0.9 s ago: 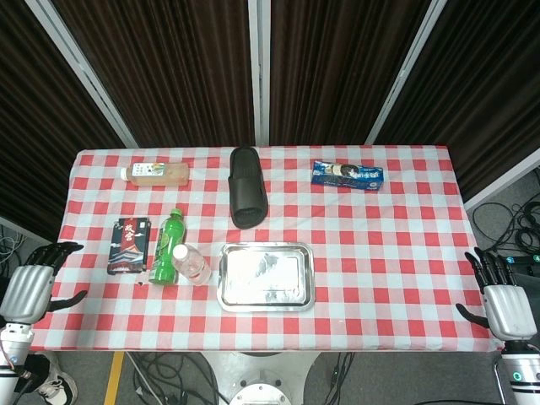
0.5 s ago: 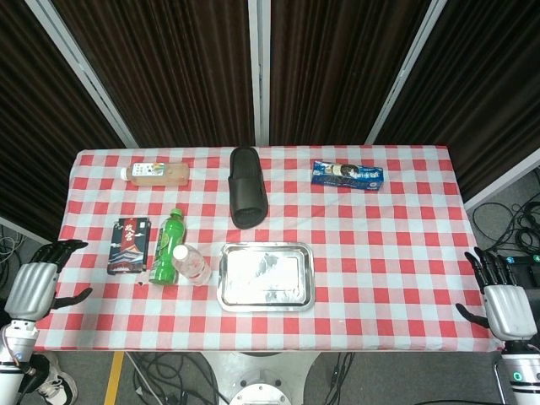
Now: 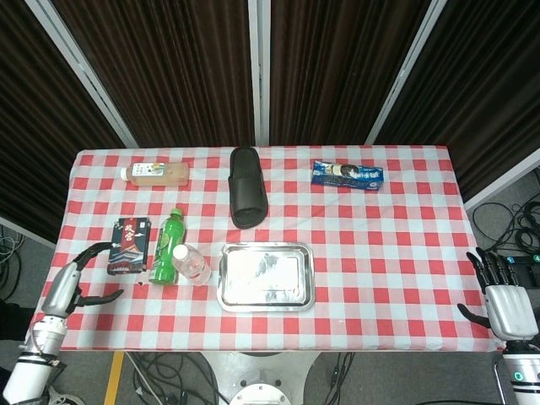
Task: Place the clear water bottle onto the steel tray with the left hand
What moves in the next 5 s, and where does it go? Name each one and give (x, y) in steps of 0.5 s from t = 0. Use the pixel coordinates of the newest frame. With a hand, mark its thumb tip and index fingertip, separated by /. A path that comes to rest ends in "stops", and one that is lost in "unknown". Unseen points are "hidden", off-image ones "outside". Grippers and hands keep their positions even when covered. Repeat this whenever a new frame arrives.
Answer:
clear water bottle: (192, 264) (192, 264) (192, 264) (192, 264) (186, 270) (187, 238) (164, 232) (167, 223) (146, 212) (173, 223) (204, 236)
left robot hand: (122, 290)/(116, 245) (163, 281)/(150, 230) (192, 281)/(181, 230) (204, 276)/(198, 234) (193, 278)/(191, 255) (196, 247)/(193, 222) (174, 238)/(169, 213) (177, 229)/(172, 204) (155, 217)/(149, 194) (179, 227)/(174, 204) (212, 243)/(210, 219)

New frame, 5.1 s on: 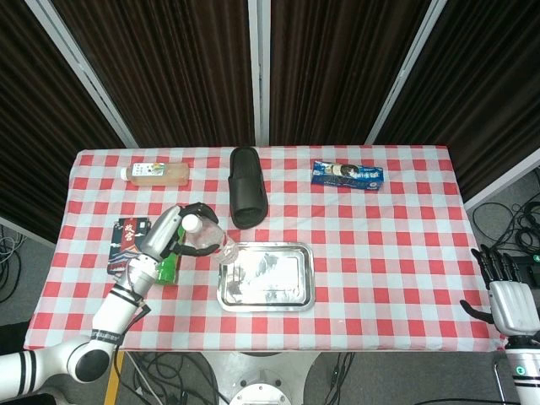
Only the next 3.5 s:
clear water bottle: (209, 238) (233, 254) (244, 264) (244, 269) stops
left robot hand: (219, 246)/(217, 222) (243, 264)/(243, 239) (253, 273)/(254, 249) (252, 279)/(255, 252) (256, 285)/(261, 237) (221, 247)/(207, 193) (129, 227)/(121, 180) (72, 259)/(70, 222)

